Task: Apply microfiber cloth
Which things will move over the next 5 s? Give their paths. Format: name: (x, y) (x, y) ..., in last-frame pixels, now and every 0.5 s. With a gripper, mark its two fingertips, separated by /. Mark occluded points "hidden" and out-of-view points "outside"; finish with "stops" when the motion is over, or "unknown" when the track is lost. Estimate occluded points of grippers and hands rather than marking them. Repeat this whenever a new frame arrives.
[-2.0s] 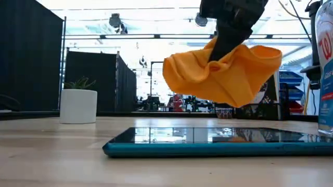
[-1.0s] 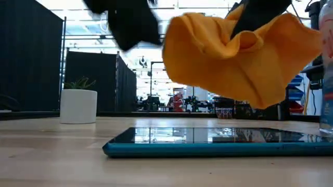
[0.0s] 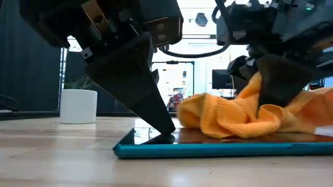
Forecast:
orange microfiber cloth: (259, 111) (259, 113) (258, 116) (247, 88) (248, 117) (268, 112) (246, 103) (287, 115) (295, 93) (290, 106) (285, 118)
teal tablet: (226, 141) (228, 141) (229, 141) (229, 141) (229, 141) (229, 141) (229, 141) (223, 141) (197, 141) (184, 145) (172, 149)
left gripper: (171, 133)/(168, 129) (172, 133)/(169, 129) (174, 133)/(171, 129) (173, 133)/(170, 129) (173, 133)/(170, 129) (173, 133)/(170, 129) (173, 133)/(170, 129) (173, 123)/(170, 119) (171, 86)/(168, 84) (163, 107)/(160, 104) (155, 129)/(152, 125)
right gripper: (260, 119)/(264, 117) (265, 123)/(269, 120) (270, 126)/(274, 123) (227, 81)/(233, 82) (250, 122)/(255, 121) (278, 120)/(281, 118) (245, 102)/(250, 103) (309, 123)/(311, 120) (329, 89)/(330, 89) (310, 105)/(313, 104) (291, 121)/(296, 119)

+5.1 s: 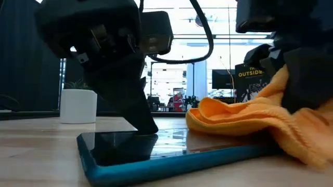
orange microfiber cloth: (284, 121) (284, 114) (284, 107) (274, 98) (259, 88) (243, 78) (251, 67) (224, 106) (225, 84) (217, 92) (251, 107)
teal tablet: (169, 150) (195, 151) (220, 153) (231, 152) (231, 150) (232, 148) (232, 148) (227, 145) (233, 144) (236, 144) (238, 143)
left gripper: (153, 133)/(150, 129) (146, 137)/(143, 133) (139, 140)/(136, 137) (144, 129)/(141, 126) (159, 109)/(156, 106) (173, 88)/(171, 85) (197, 108)/(191, 110) (194, 128)/(190, 125) (200, 127)/(196, 125) (203, 127)/(198, 124) (204, 126)/(199, 124)
right gripper: (287, 124)/(292, 122) (290, 116)/(295, 114) (292, 108)/(297, 107) (276, 95)/(281, 95) (249, 78)/(253, 79) (221, 62)/(226, 63) (238, 47)/(244, 49) (197, 114)/(202, 115) (222, 94)/(229, 95) (208, 98)/(215, 99) (273, 103)/(277, 104)

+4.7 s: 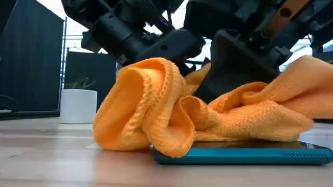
orange microfiber cloth: (213, 108) (276, 106) (290, 96) (285, 94) (280, 97) (281, 103) (281, 109) (282, 115) stops
teal tablet: (236, 144) (239, 143) (245, 141) (245, 141) (245, 141) (246, 141) (248, 141) (250, 141) (260, 134) (248, 110) (232, 87)
left gripper: (203, 127)/(199, 124) (204, 126)/(200, 124) (204, 116)/(199, 116) (175, 85)/(172, 85) (155, 88)/(152, 88) (161, 105)/(157, 104) (166, 122)/(163, 121) (172, 140)/(169, 137) (182, 139)/(179, 136) (175, 116)/(172, 113) (162, 78)/(161, 74)
right gripper: (188, 114)/(194, 115) (330, 96)/(332, 96) (304, 84)/(310, 84) (267, 92)/(272, 91) (260, 91)/(264, 91) (250, 97)/(258, 103) (240, 103)/(251, 115) (231, 109)/(245, 127) (230, 109)/(248, 121) (223, 92)/(236, 97) (215, 69)/(222, 72)

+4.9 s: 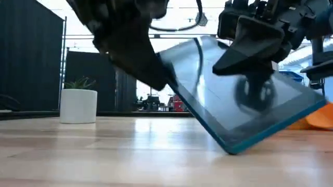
teal tablet: (234, 91) (226, 71) (216, 39) (204, 0) (203, 0) (188, 16) (164, 58) (161, 81) (167, 100) (168, 108) (170, 108)
left gripper: (162, 89)/(160, 86) (161, 36)/(163, 27) (164, 9)/(168, 2) (169, 0)/(174, 0) (181, 0)/(183, 0) (184, 10)/(182, 7) (151, 65)/(152, 60) (142, 94)/(143, 88) (146, 105)/(148, 98) (143, 115)/(146, 108) (146, 110)/(149, 104)
right gripper: (214, 71)/(221, 74) (218, 59)/(223, 62) (213, 34)/(217, 35) (203, 0)/(206, 0) (202, 0)/(205, 0) (210, 0)/(215, 0) (228, 21)/(238, 10) (235, 33)/(246, 17) (236, 39)/(246, 21) (238, 41)/(246, 22) (236, 59)/(243, 34)

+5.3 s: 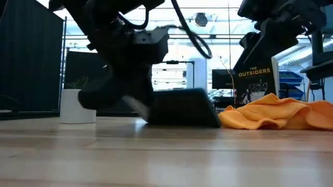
teal tablet: (172, 107) (170, 95) (173, 48) (183, 28) (188, 18) (190, 13) (192, 8) (194, 6) (193, 5) (191, 3) (190, 3)
left gripper: (149, 105)/(152, 99) (153, 90)/(155, 85) (159, 48)/(160, 43) (169, 26)/(169, 21) (175, 12)/(175, 9) (180, 5)/(180, 3) (183, 0)/(183, 0) (184, 0)/(184, 0) (184, 0)/(184, 0) (182, 0)/(182, 0) (180, 0)/(180, 0)
right gripper: (235, 72)/(240, 43) (236, 61)/(242, 36) (234, 45)/(243, 24) (241, 52)/(250, 31) (236, 45)/(244, 26) (223, 28)/(230, 12) (213, 11)/(217, 2) (202, 2)/(206, 0) (211, 11)/(216, 8) (228, 45)/(236, 32) (206, 0)/(211, 0)

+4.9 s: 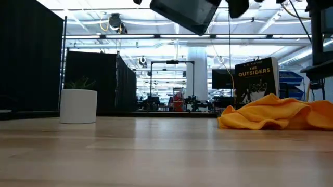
teal tablet: (188, 1) (196, 13) (200, 16) (199, 3) (197, 0) hidden (180, 0) (169, 0) (161, 0) (163, 3) (168, 8)
left gripper: (180, 0)/(180, 0) outside outside (168, 0)/(168, 0) (181, 2)/(179, 0) (186, 1)/(185, 0) (176, 0)/(176, 0) (163, 0)/(163, 0) (158, 0)/(158, 0) (160, 0)/(160, 0) (166, 0)/(166, 0)
right gripper: (206, 0)/(211, 0) (207, 0)/(210, 0) (209, 0)/(211, 0) (211, 0)/(213, 0) (210, 0)/(212, 0) (211, 0)/(213, 0) (212, 10)/(218, 1) (218, 6)/(224, 1) outside outside outside

